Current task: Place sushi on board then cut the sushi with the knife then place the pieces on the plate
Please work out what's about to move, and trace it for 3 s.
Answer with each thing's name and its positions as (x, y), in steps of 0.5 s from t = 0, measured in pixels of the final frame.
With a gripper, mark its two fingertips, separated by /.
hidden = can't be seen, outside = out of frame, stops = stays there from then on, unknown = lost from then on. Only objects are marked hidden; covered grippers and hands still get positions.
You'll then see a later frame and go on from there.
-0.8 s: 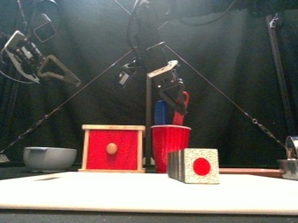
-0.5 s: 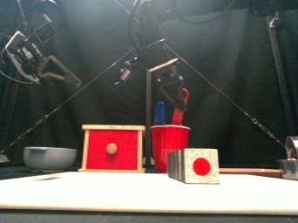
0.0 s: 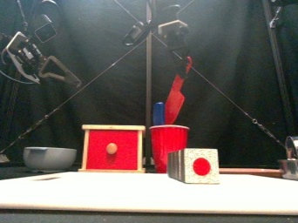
red plastic knife: (176, 97) (173, 70) (168, 72) (164, 75) (166, 81) (166, 86) (166, 94)
left gripper: (81, 83)/(78, 87) (89, 66)/(87, 69) (92, 51)/(94, 60) (99, 43)/(104, 57) (121, 63)/(122, 76) (136, 81)/(129, 88) (139, 94)/(133, 95)
right gripper: (183, 78)/(186, 76) (188, 51)/(191, 49) (191, 60)/(194, 57) (195, 68)/(198, 66) (200, 76)/(202, 73) (201, 80)/(203, 78) (201, 87)/(203, 84)

